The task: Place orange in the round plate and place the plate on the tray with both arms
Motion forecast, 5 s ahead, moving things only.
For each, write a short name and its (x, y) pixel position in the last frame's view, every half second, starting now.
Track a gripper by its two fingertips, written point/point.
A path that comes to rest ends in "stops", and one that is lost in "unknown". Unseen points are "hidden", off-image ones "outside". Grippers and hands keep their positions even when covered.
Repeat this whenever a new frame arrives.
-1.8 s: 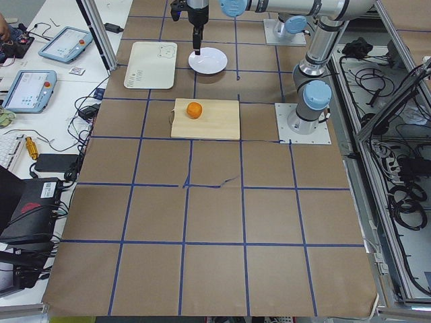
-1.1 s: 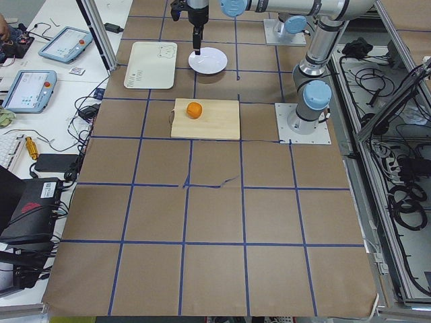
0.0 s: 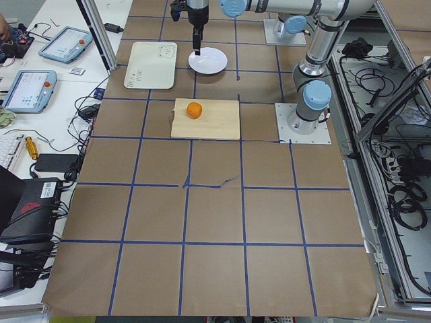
orange: (194, 110) (194, 110) (194, 110) (194, 110) (194, 110) (194, 107) (194, 95) (194, 83) (194, 71) (200, 66) (206, 61)
right gripper: (197, 55)/(197, 50) (198, 61)/(197, 56) (199, 66)/(197, 61) (199, 74)/(197, 68) (192, 95)/(197, 86) (186, 109)/(197, 99) (188, 98)/(196, 88) (190, 88)/(194, 78) (192, 78)/(193, 68) (198, 72)/(199, 62) (205, 66)/(205, 57)

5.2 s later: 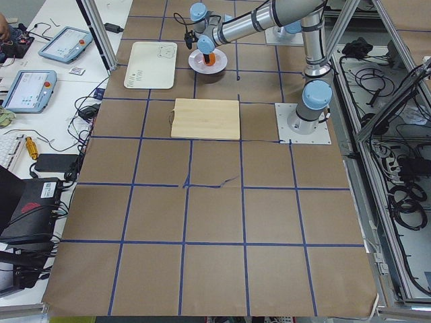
orange: (209, 59) (209, 58) (209, 57) (209, 57) (209, 57) (209, 57) (209, 57) (208, 59) (208, 61) (201, 58) (193, 55)
round white plate: (207, 61) (207, 61) (207, 61) (207, 61) (207, 61) (207, 61) (207, 61) (207, 61) (207, 62) (200, 57) (192, 51)
right gripper: (207, 63)/(208, 55) (201, 58)/(202, 51) (196, 53)/(196, 47) (196, 49)/(196, 44) (199, 45)/(199, 40) stops
left gripper: outside outside outside outside (202, 47)/(203, 44) (204, 49)/(204, 46) (207, 51)/(207, 48) (208, 51)/(208, 49) (209, 52)/(209, 50) (203, 49)/(204, 47) (195, 45)/(196, 43)

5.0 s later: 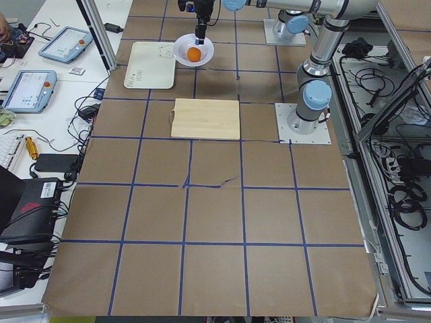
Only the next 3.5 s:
orange: (194, 55) (180, 57) (165, 59) (151, 62) (152, 58) (155, 53) (154, 55) (152, 57)
round white plate: (193, 50) (180, 53) (166, 55) (152, 58) stops
left gripper: (197, 44)/(197, 42) (184, 47)/(185, 45) (172, 49)/(172, 47) (159, 51)/(159, 49) (159, 36)/(160, 34) (161, 20)/(162, 16) outside outside

